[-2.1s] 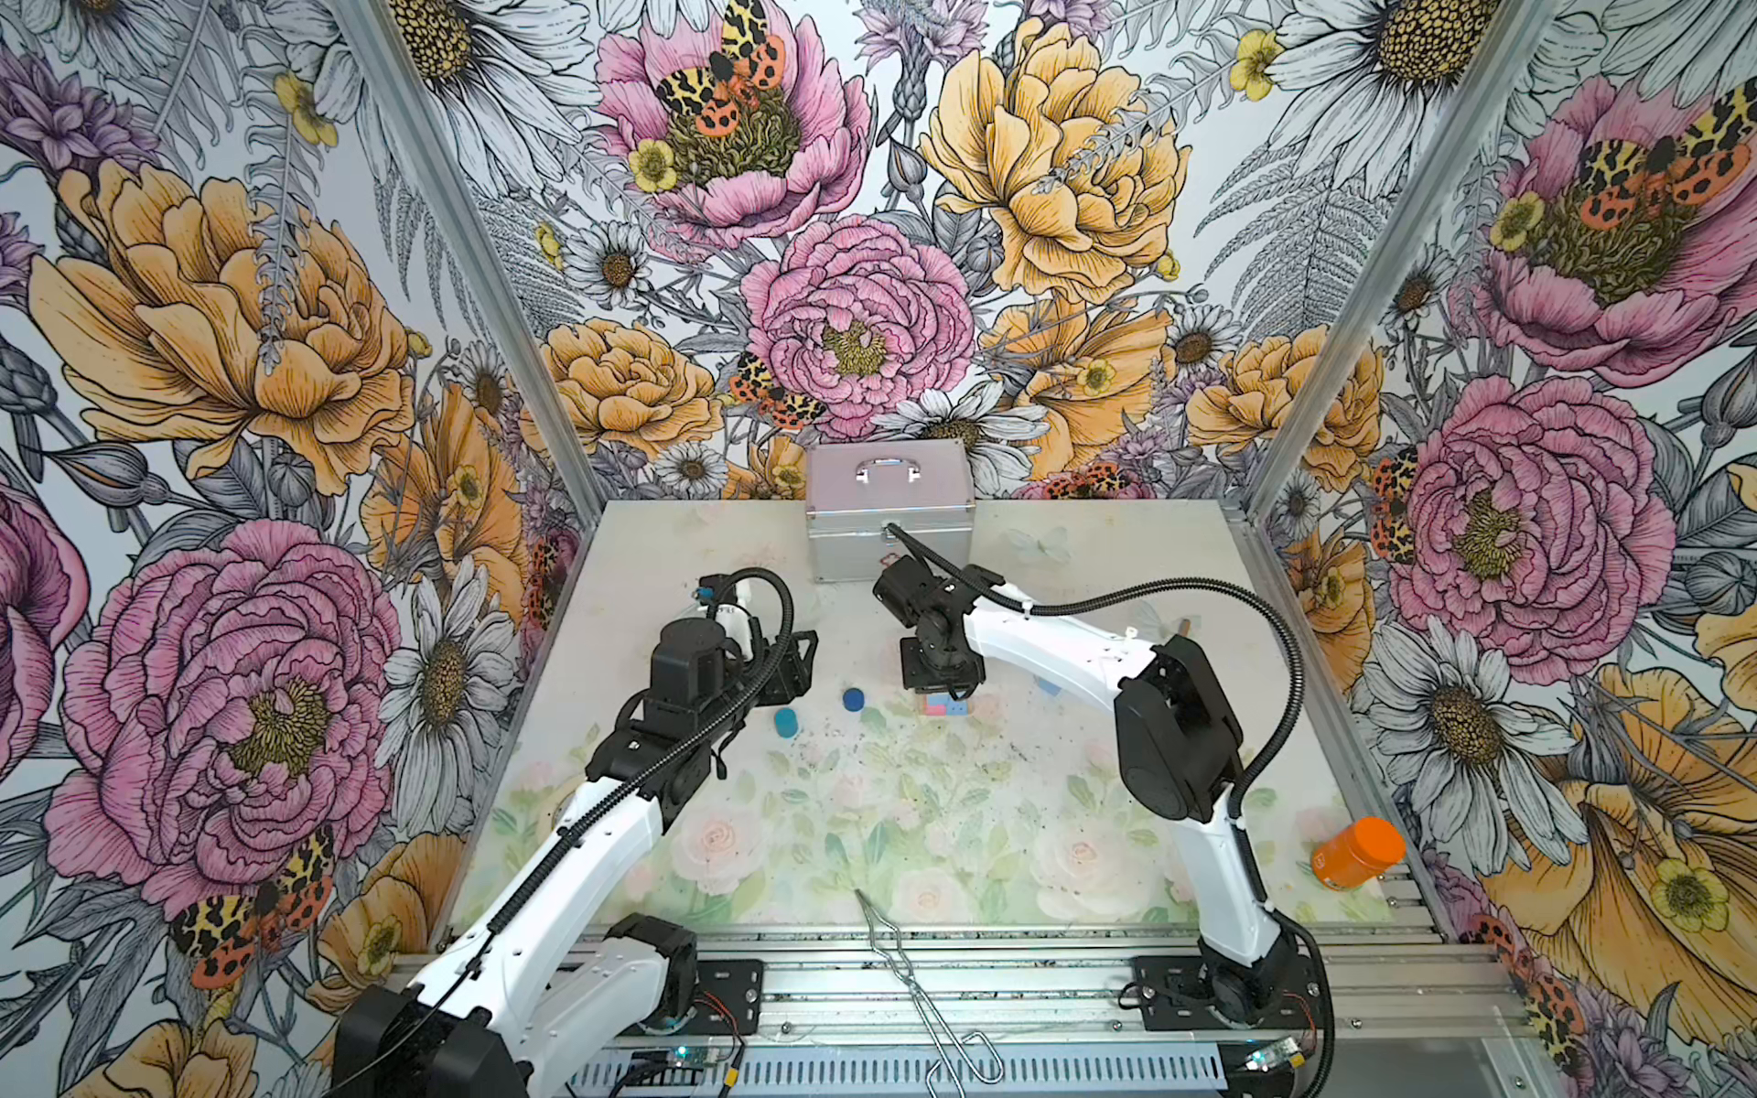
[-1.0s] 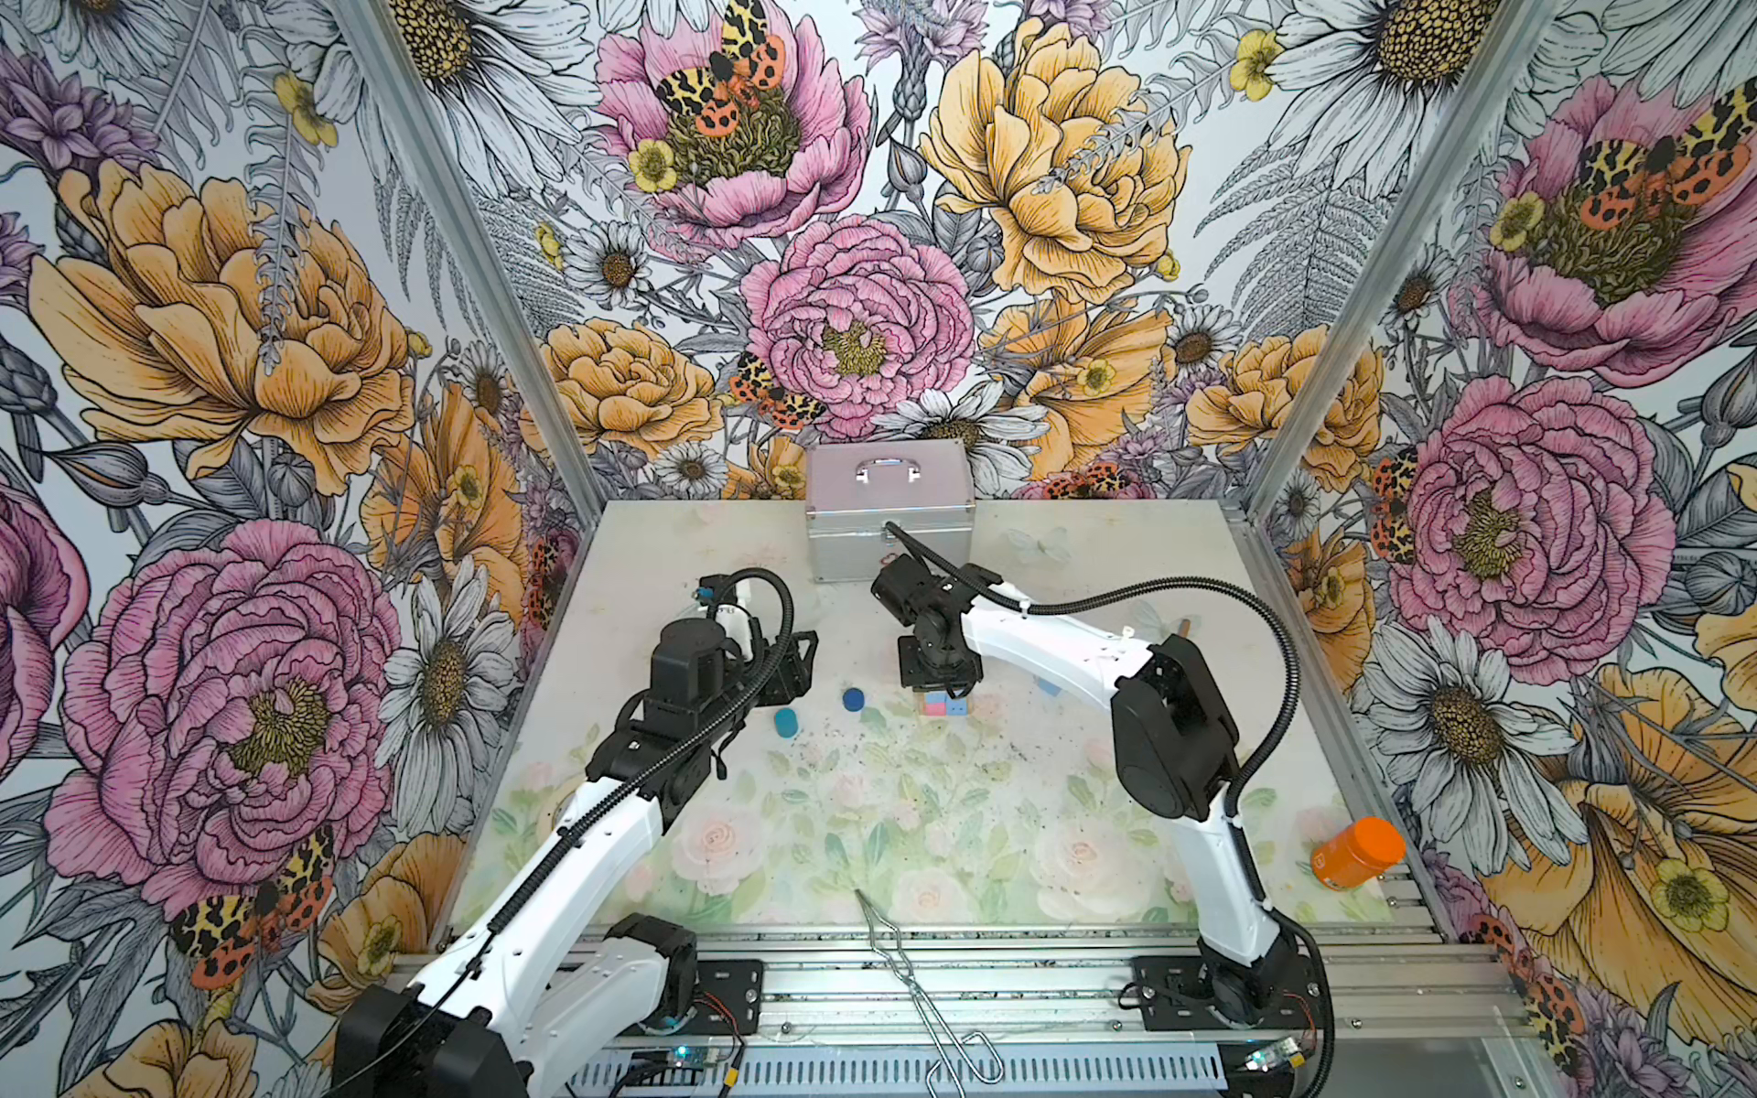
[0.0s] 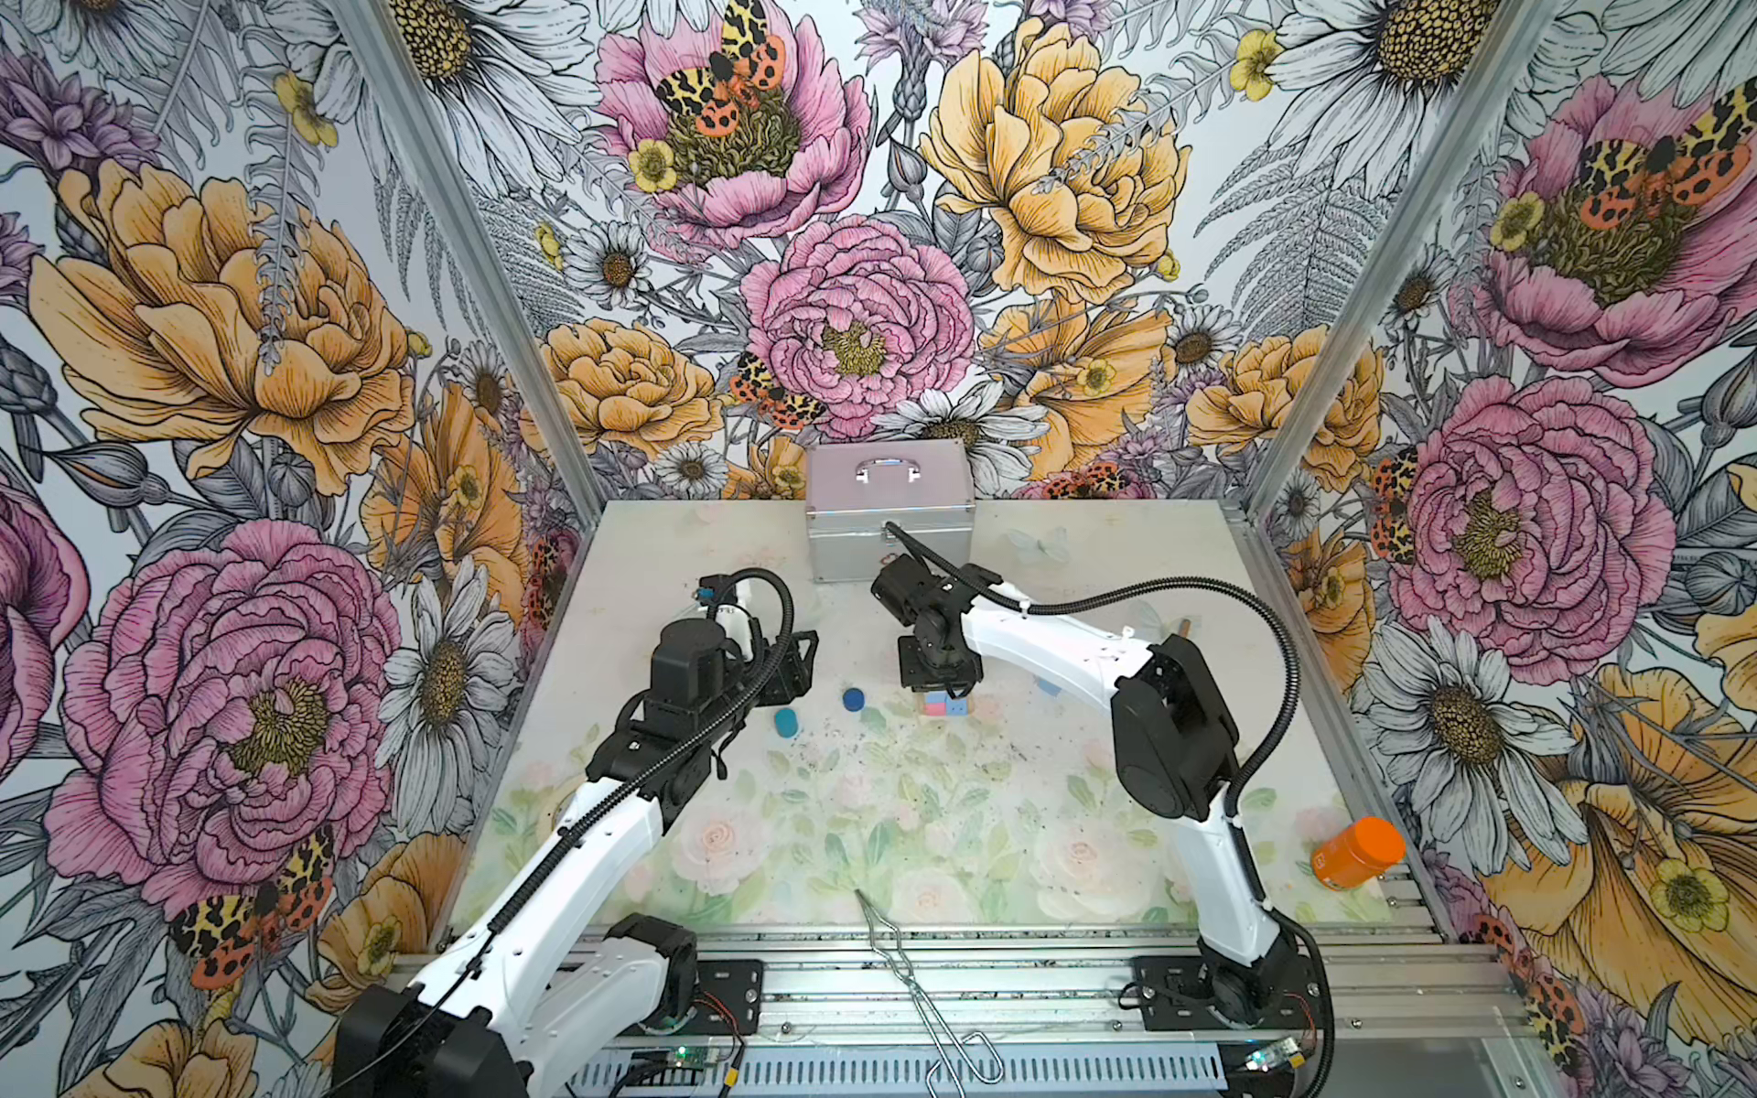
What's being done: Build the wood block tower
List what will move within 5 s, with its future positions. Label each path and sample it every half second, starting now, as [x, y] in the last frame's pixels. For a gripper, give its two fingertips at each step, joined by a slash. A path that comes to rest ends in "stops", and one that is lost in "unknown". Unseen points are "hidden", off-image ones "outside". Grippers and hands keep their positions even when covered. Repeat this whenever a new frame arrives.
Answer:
light blue cube: [1051, 678] [1051, 678] [1051, 678] [1051, 678] [1051, 678] [1051, 678] [1051, 678] [1051, 678] [1047, 675] [1028, 659] [984, 671]
right gripper: [917, 686]/[955, 689] [913, 686]/[959, 689] [913, 668]/[965, 668] [991, 656]/[1043, 659] [1040, 673]/[1082, 684] [1029, 673]/[1073, 689] [1032, 678]/[1071, 694] [1036, 673]/[1068, 689] [1033, 670]/[1064, 685] [1012, 658]/[1047, 665] [968, 671]/[1004, 675]

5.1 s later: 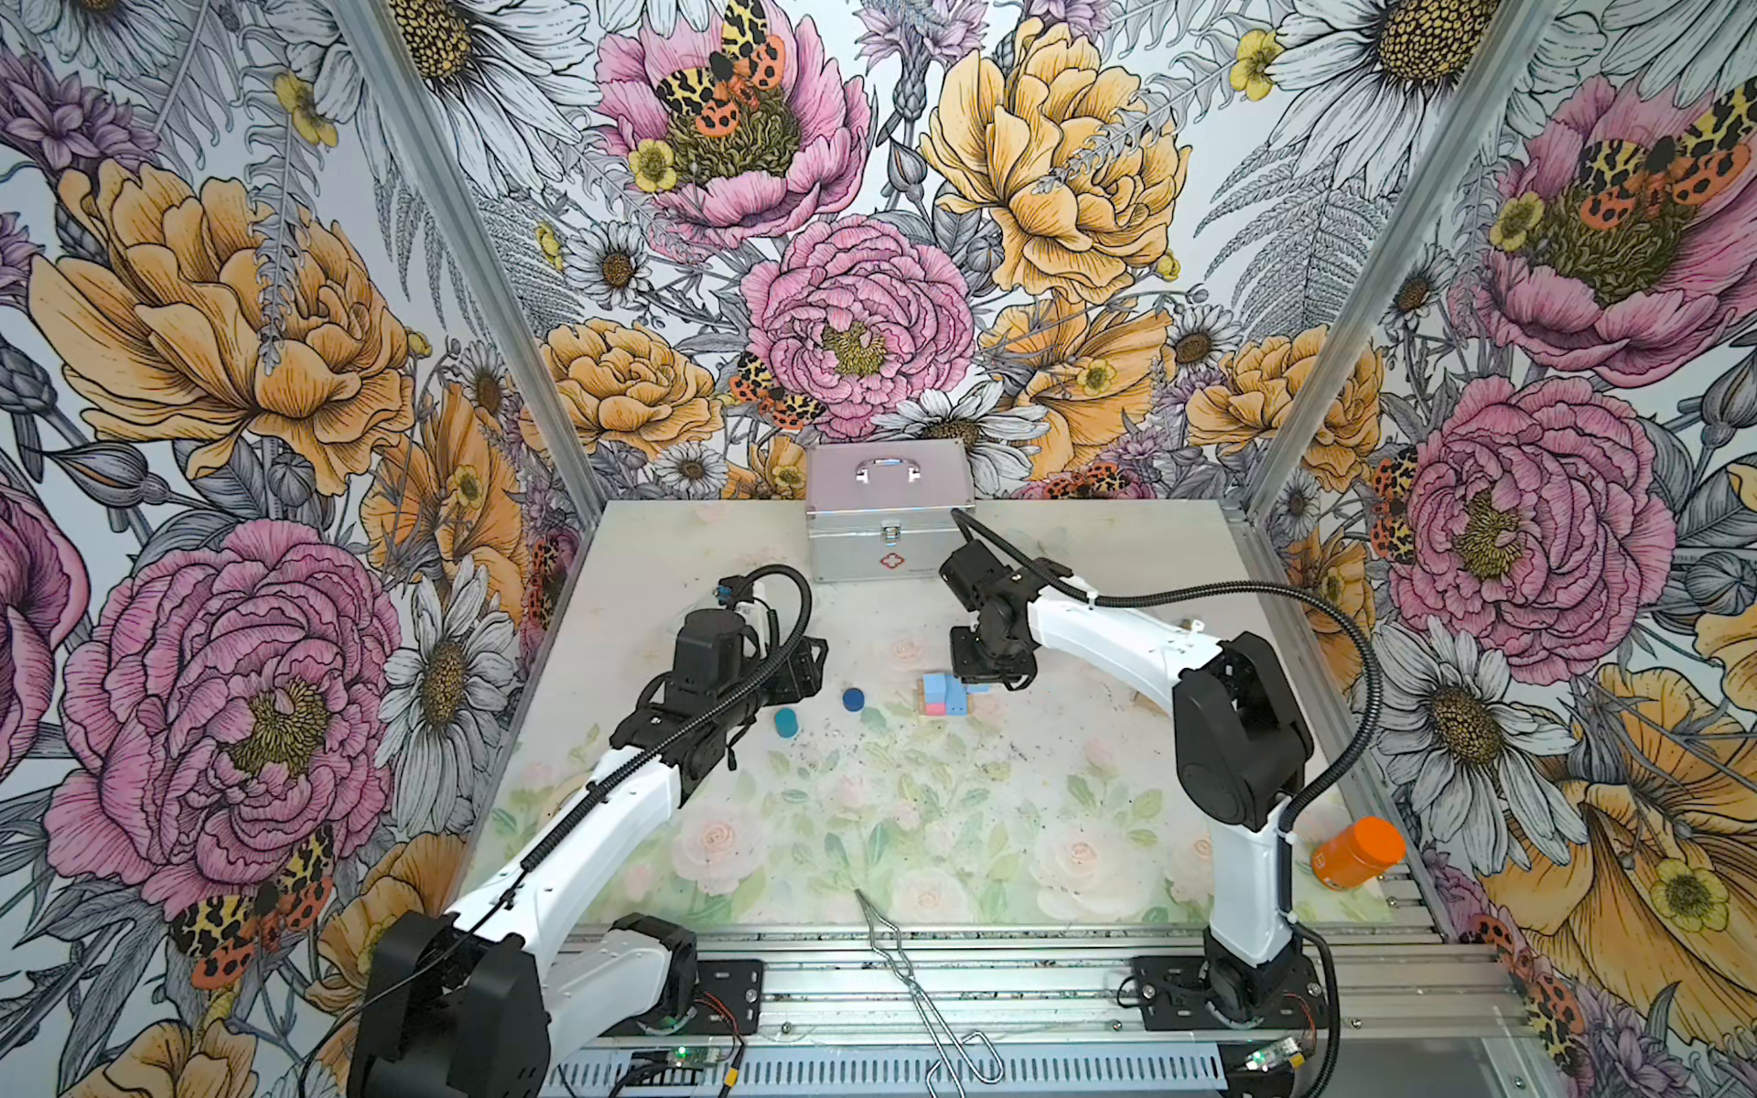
right gripper: [958, 675]/[994, 678] [944, 678]/[980, 681] [942, 681]/[977, 684] [942, 681]/[977, 684] [942, 681]/[978, 684] [942, 681]/[978, 684] [942, 681]/[979, 684] [942, 678]/[981, 681] [952, 665]/[992, 667] [983, 665]/[1020, 666] [1013, 668]/[1038, 676]

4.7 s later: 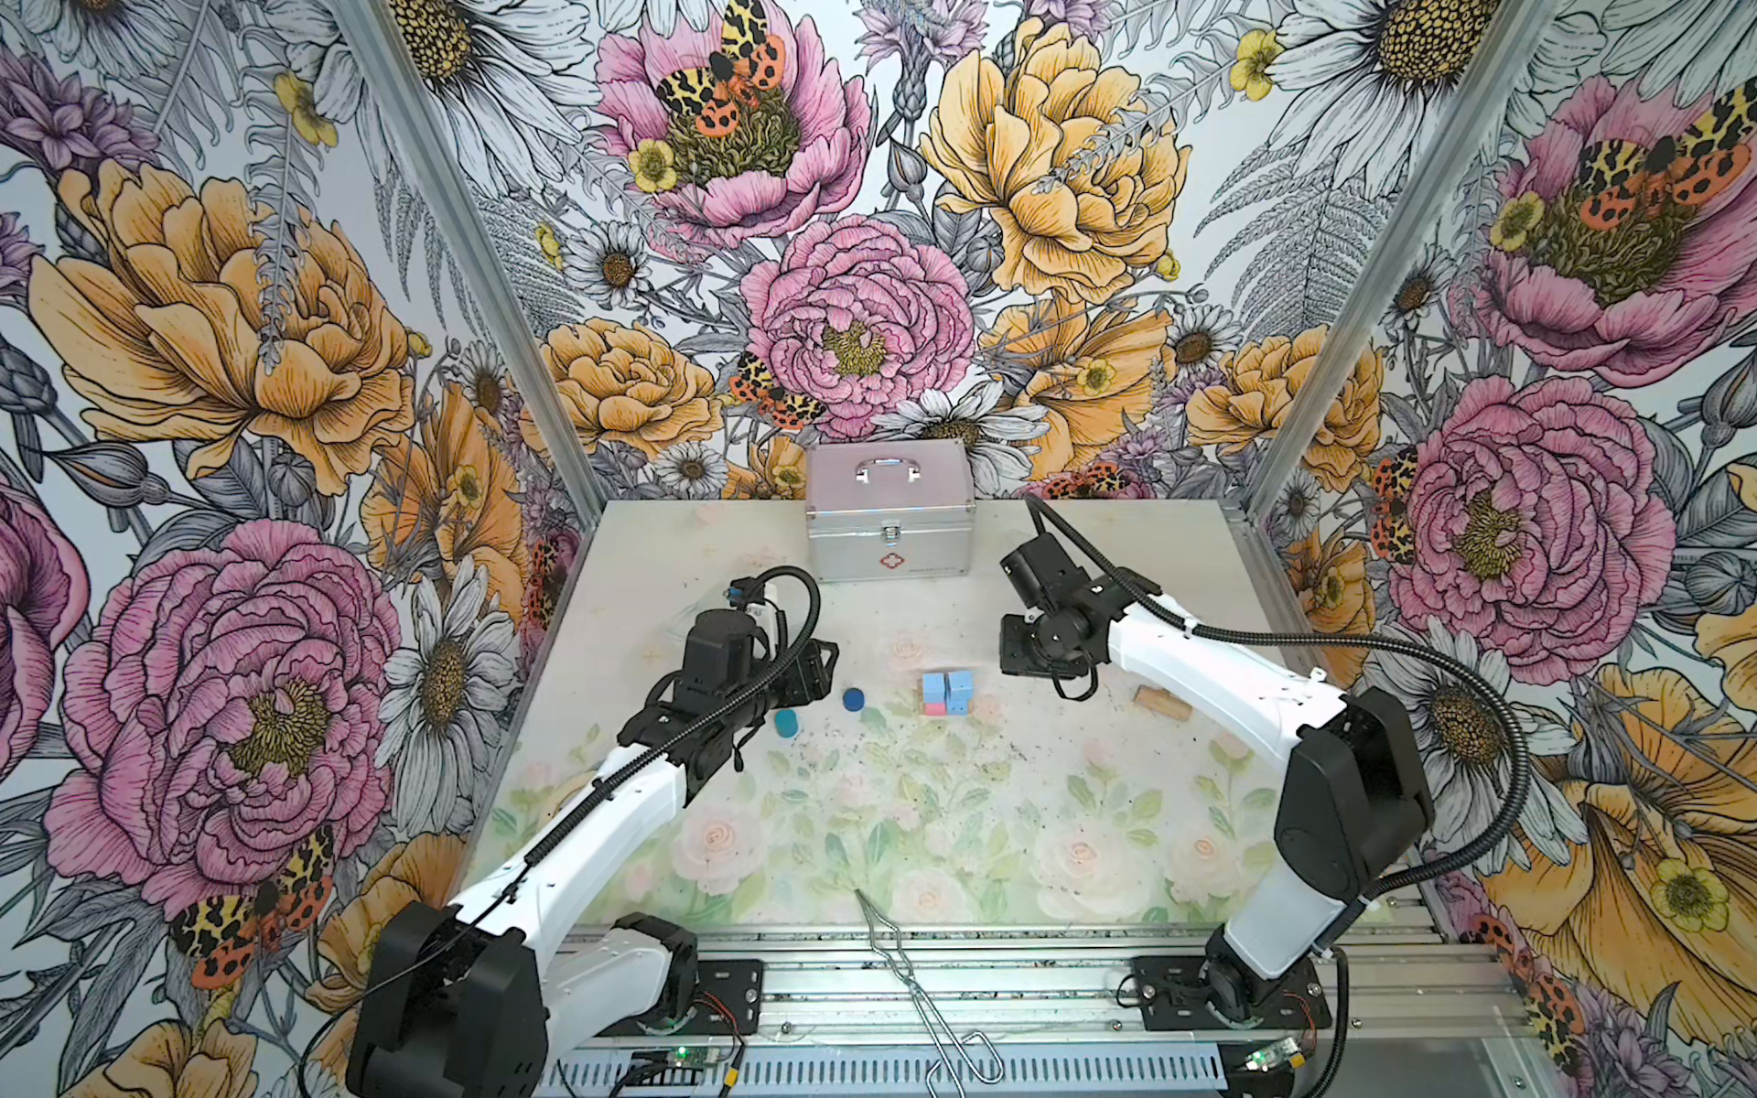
left gripper: [835, 648]/[826, 689] [856, 651]/[848, 686] [885, 652]/[877, 683] [908, 656]/[899, 682] [919, 662]/[910, 686] [929, 667]/[921, 687] [936, 670]/[925, 689] stops
right gripper: [1005, 670]/[1038, 673] [1018, 667]/[1037, 678] [1010, 662]/[1025, 673] [993, 663]/[1006, 673] [971, 673]/[984, 681] [964, 676]/[975, 684] stops

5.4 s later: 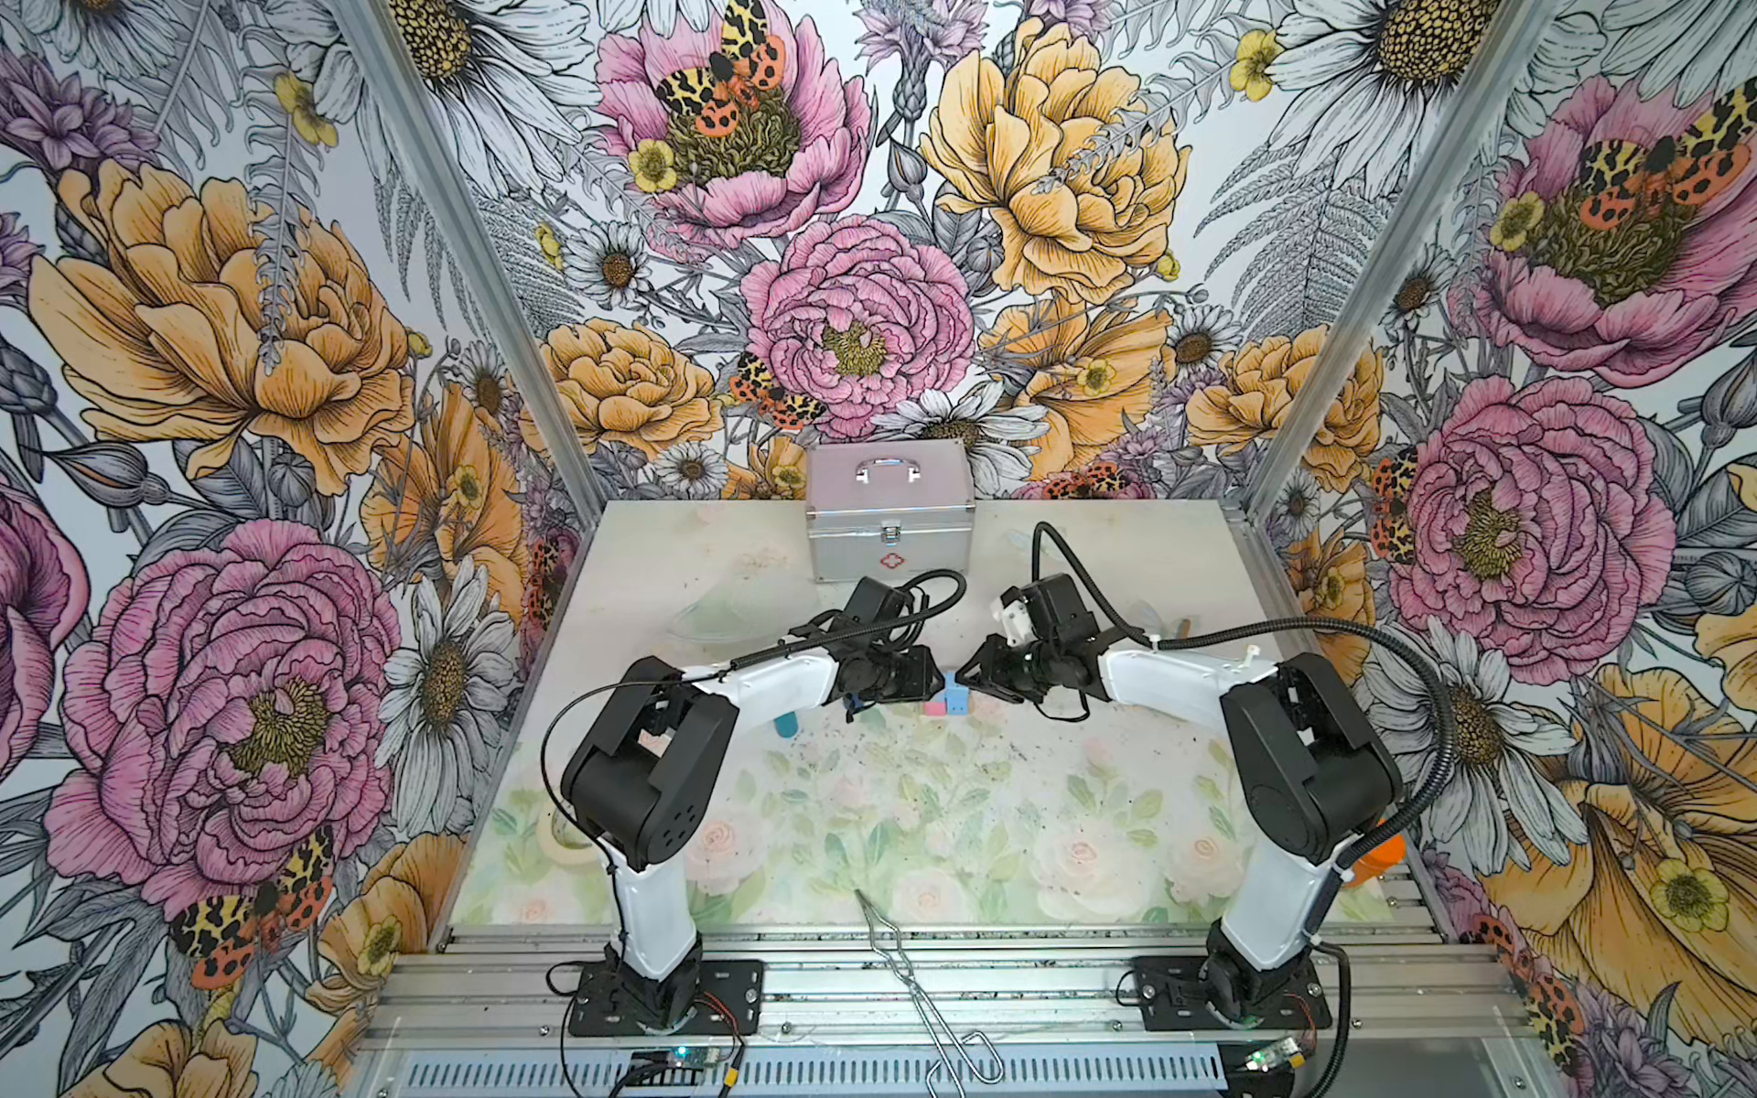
left gripper: [944, 678]/[936, 692] [944, 678]/[936, 692] [945, 678]/[937, 692] [947, 678]/[939, 692] [947, 678]/[939, 692] [947, 678]/[939, 692] [949, 678]/[939, 692] [951, 675]/[940, 690] [953, 673]/[942, 689] [905, 661]/[896, 691] [913, 679]/[907, 716]
right gripper: [955, 675]/[966, 684] [955, 675]/[966, 684] [954, 675]/[966, 684] [953, 675]/[964, 684] [953, 675]/[964, 684] [953, 675]/[964, 684] [953, 675]/[964, 684] [954, 672]/[965, 680] [958, 670]/[969, 678] [972, 648]/[986, 659] [973, 639]/[987, 652]

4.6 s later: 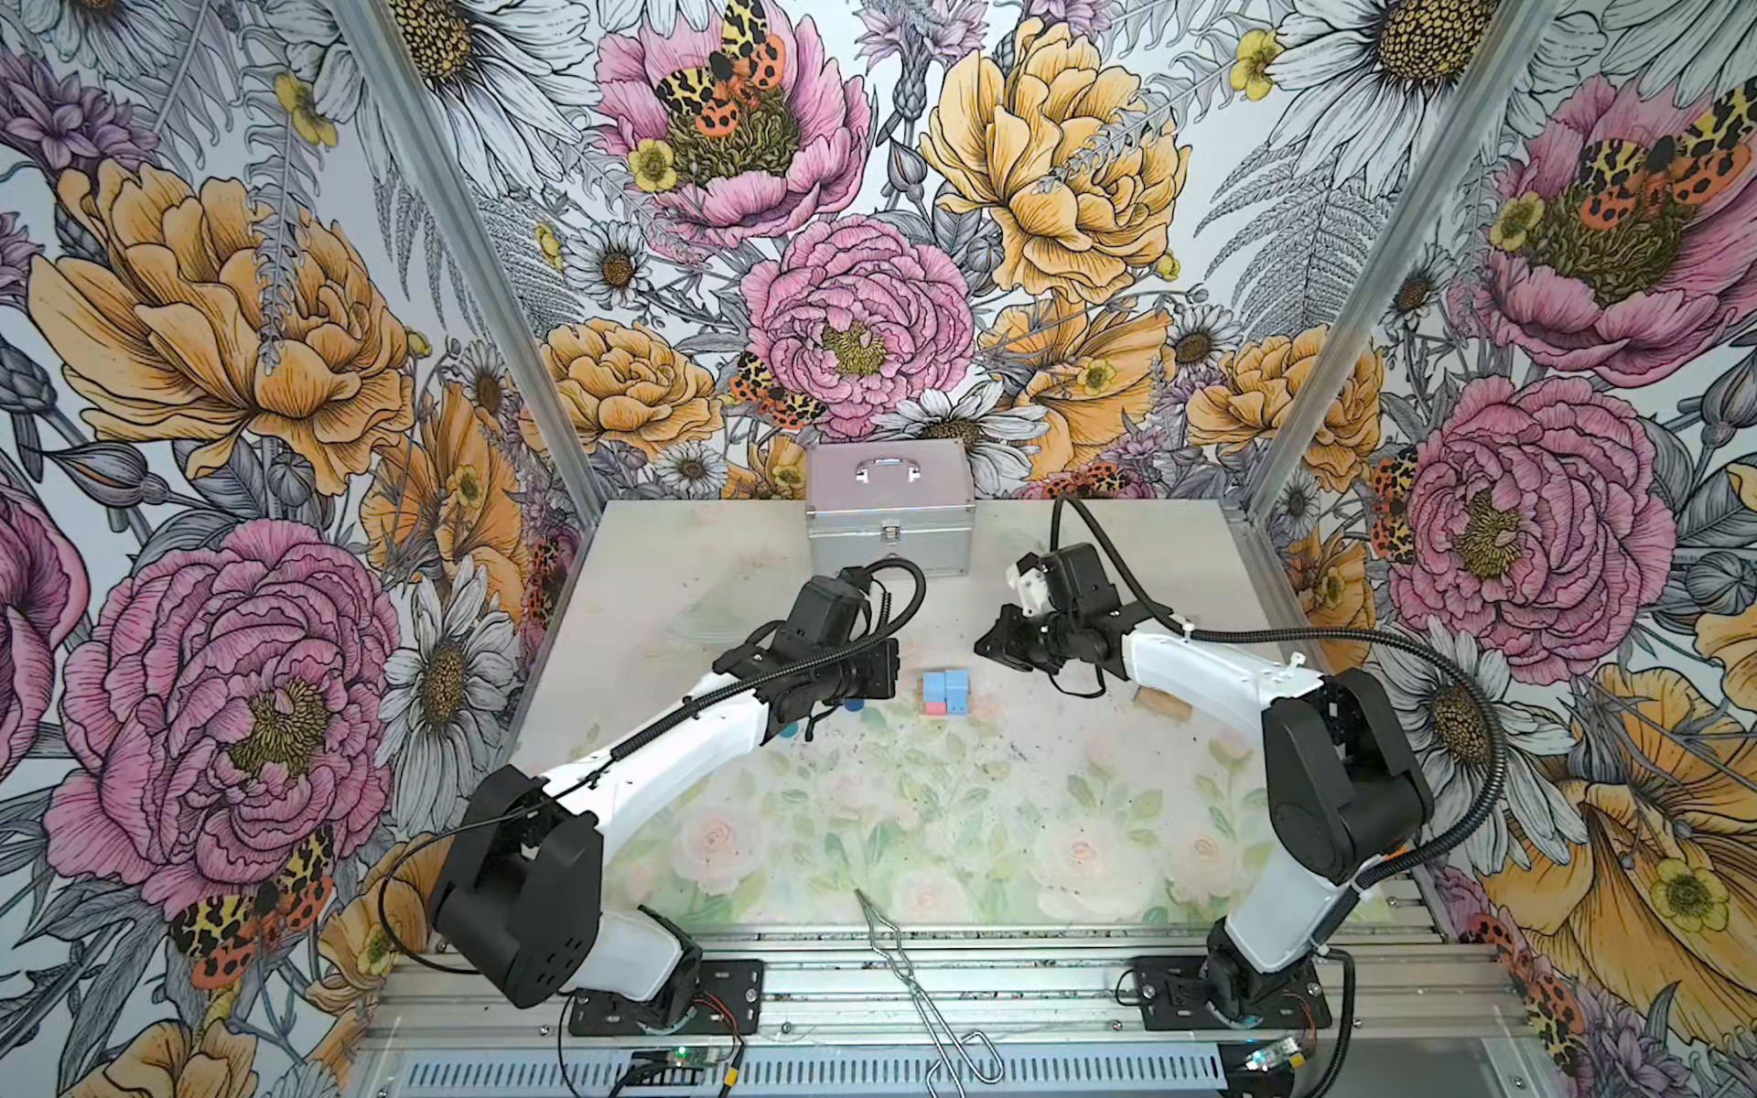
left gripper: [898, 659]/[889, 692] [916, 682]/[909, 720] [932, 701]/[927, 741] [941, 701]/[940, 741] [946, 694]/[946, 737] stops
right gripper: [975, 645]/[988, 656] [973, 638]/[987, 651] [984, 637]/[998, 649] [1009, 643]/[1023, 654] stops

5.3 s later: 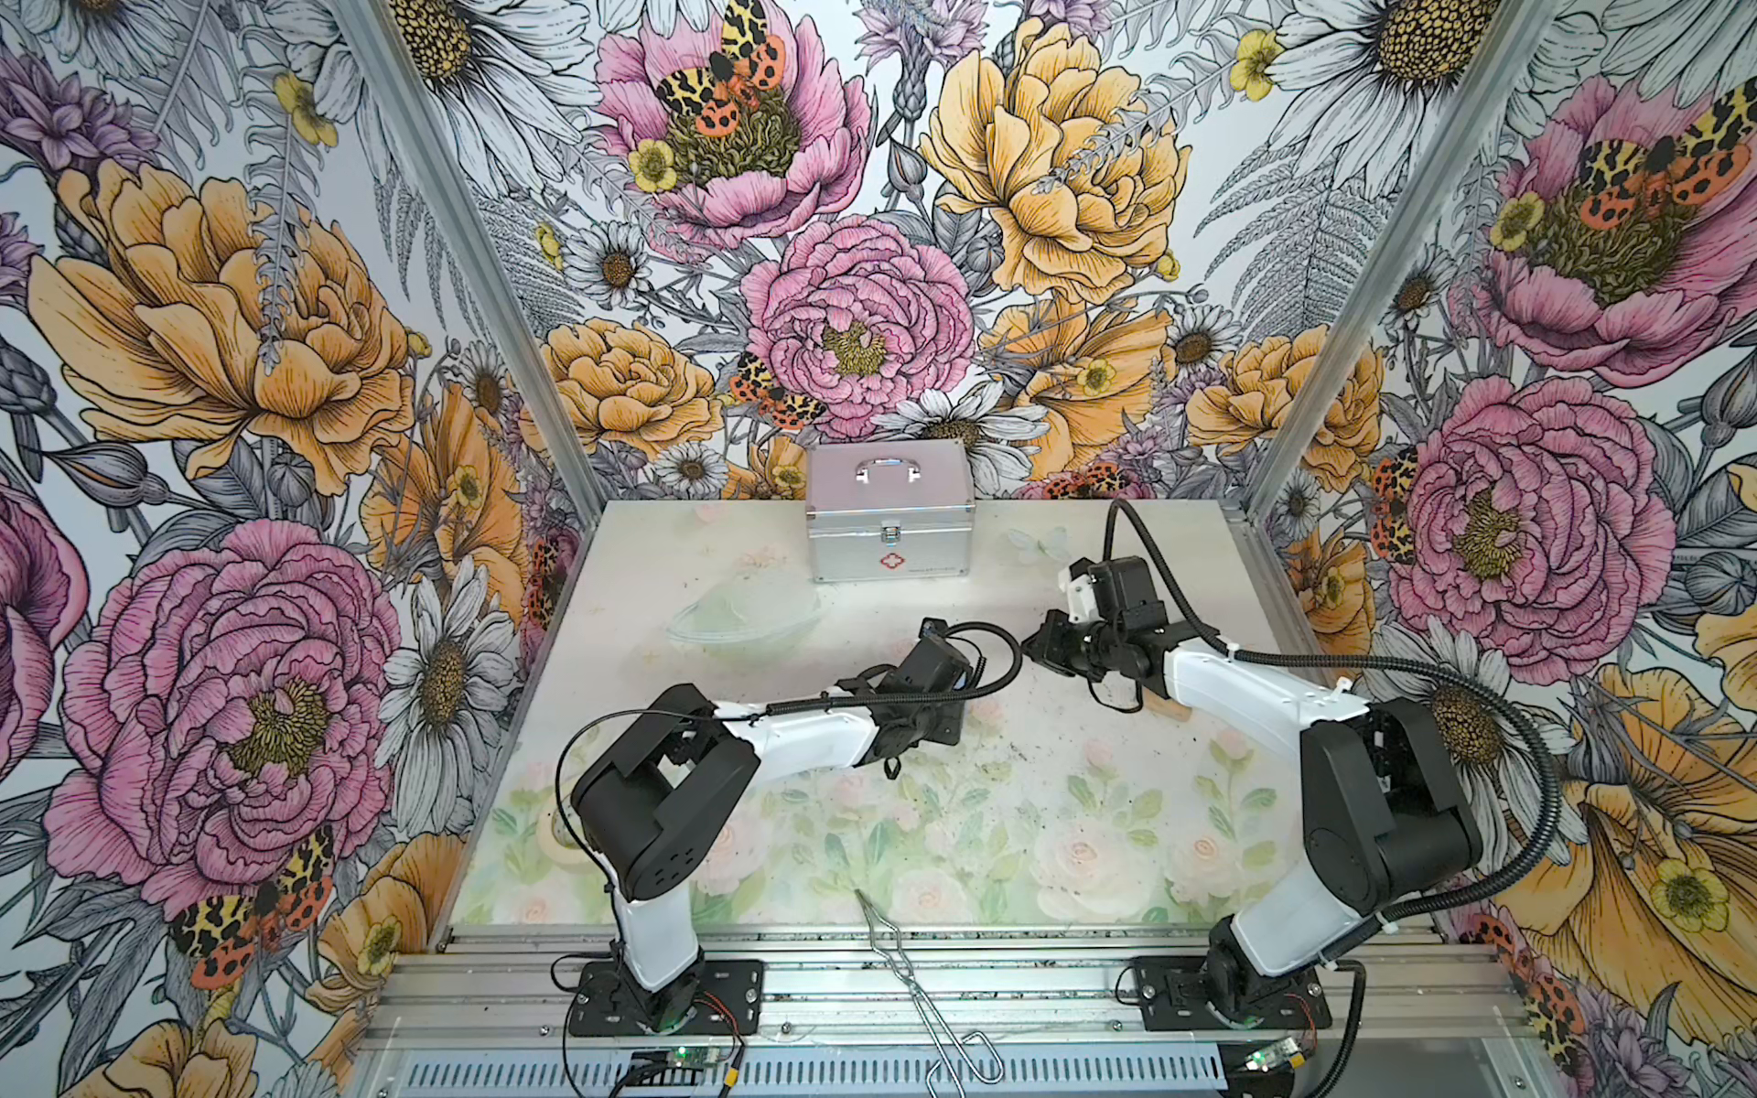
left gripper: [950, 686]/[950, 730] [949, 685]/[948, 729] [948, 684]/[945, 728] [934, 674]/[933, 713] [858, 670]/[849, 706] [798, 683]/[793, 716] [781, 697]/[787, 726] [788, 699]/[794, 722] stops
right gripper: [1021, 645]/[1035, 656] [1021, 645]/[1035, 656] [1021, 645]/[1035, 656] [1016, 647]/[1030, 658] [1000, 661]/[1014, 672] [1001, 667]/[1014, 678] [1016, 667]/[1030, 678] [1031, 679]/[1044, 690] stops

